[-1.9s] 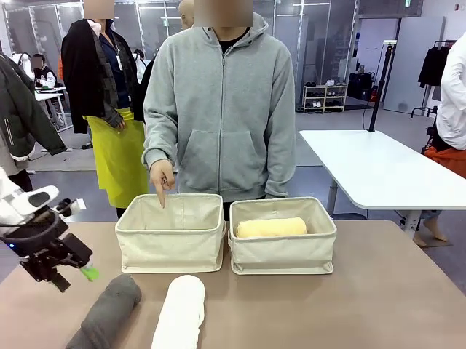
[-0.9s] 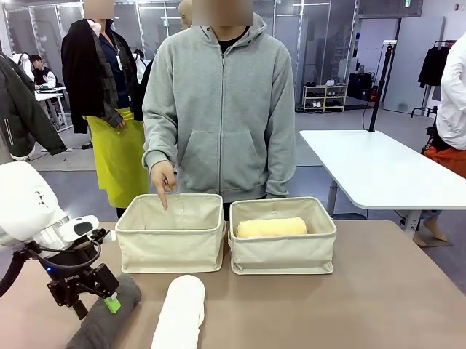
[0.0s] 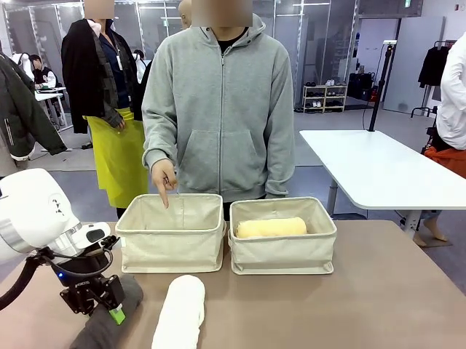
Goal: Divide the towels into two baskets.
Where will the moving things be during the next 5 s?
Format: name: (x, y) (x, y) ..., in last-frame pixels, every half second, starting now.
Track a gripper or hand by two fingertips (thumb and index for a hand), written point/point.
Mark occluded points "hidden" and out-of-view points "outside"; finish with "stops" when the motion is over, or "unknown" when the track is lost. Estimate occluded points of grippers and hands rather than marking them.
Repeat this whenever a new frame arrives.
rolled dark gray towel: (107, 318) (100, 312) (76, 299) (78, 298) (96, 269) (127, 221) (157, 201) (172, 207) (172, 214) (171, 228) (171, 228)
human hand on the left: (174, 188)/(167, 208) (173, 187)/(166, 207) (173, 187)/(166, 207) (173, 187)/(166, 207) (174, 187)/(166, 207) (174, 188)/(167, 207) (175, 187)/(169, 206) (182, 186)/(175, 202) outside outside outside
robot's left gripper: (118, 323)/(106, 324) (114, 314)/(102, 314) (84, 304)/(81, 295) (83, 303)/(84, 291) (83, 291)/(86, 278) (125, 227)/(128, 217) (156, 203)/(161, 195) (170, 210)/(174, 202) (168, 215)/(176, 198) stops

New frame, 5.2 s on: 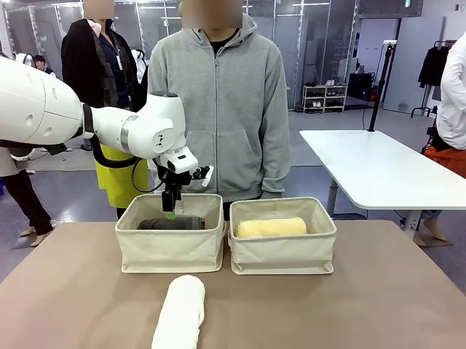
human hand on the left: outside outside outside outside outside outside (185, 179)/(182, 191) (186, 180)/(181, 195) (188, 182)/(180, 201) (187, 182)/(178, 203) (178, 182)/(169, 203)
robot's left gripper: (172, 215)/(178, 198) (174, 211)/(180, 194) (152, 190)/(154, 181) (81, 212)/(83, 213) (25, 257)/(31, 271) (8, 284)/(14, 301) (10, 283)/(16, 300) (10, 283)/(16, 300) (10, 283)/(16, 300) (57, 277)/(55, 298) (115, 264)/(95, 286)

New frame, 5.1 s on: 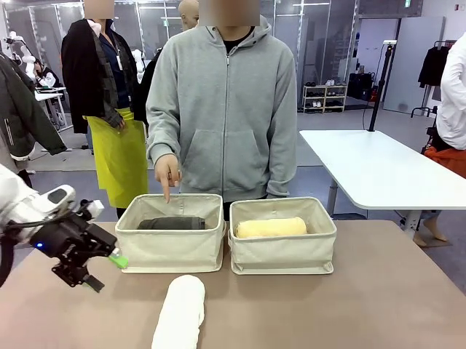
rolled white towel: (179, 318) (179, 318) (179, 318) (179, 318) (183, 320) (184, 318) (152, 297) (147, 263) (147, 231) (159, 197) (173, 197)
human hand on the left: (175, 182)/(167, 203) (173, 185)/(165, 207) (172, 186)/(163, 207) (174, 187)/(165, 208) (174, 187)/(165, 208) (175, 186)/(166, 207) (175, 186)/(165, 207) (175, 186)/(166, 207) (175, 186)/(167, 207) (176, 186)/(168, 207) (184, 180)/(177, 199)
robot's left gripper: (123, 266)/(102, 287) (154, 279)/(128, 296) (175, 287)/(149, 304) (190, 308)/(164, 325) (194, 322)/(177, 332) (191, 322)/(183, 326) (155, 294)/(148, 294) (137, 258)/(137, 251) (140, 254)/(141, 245) (151, 186)/(153, 177) (167, 199)/(169, 192)

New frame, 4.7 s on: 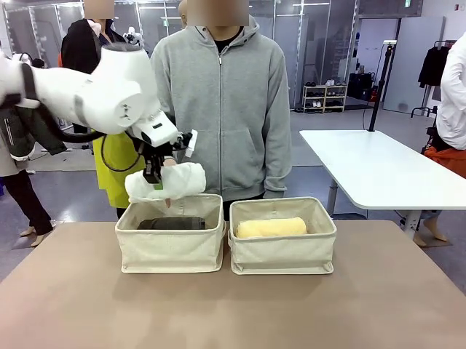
rolled white towel: (165, 182) (173, 204) (173, 214) hidden hidden hidden hidden hidden hidden hidden hidden
human hand on the left: (176, 186)/(168, 207) (184, 180)/(177, 199) outside outside outside outside outside outside outside outside outside
robot's left gripper: (160, 187)/(162, 179) (165, 208)/(170, 197) (164, 213)/(172, 198) (163, 211)/(172, 194) (164, 213)/(173, 195) (161, 205)/(168, 190) (91, 186)/(102, 183) outside/(7, 225) outside stops

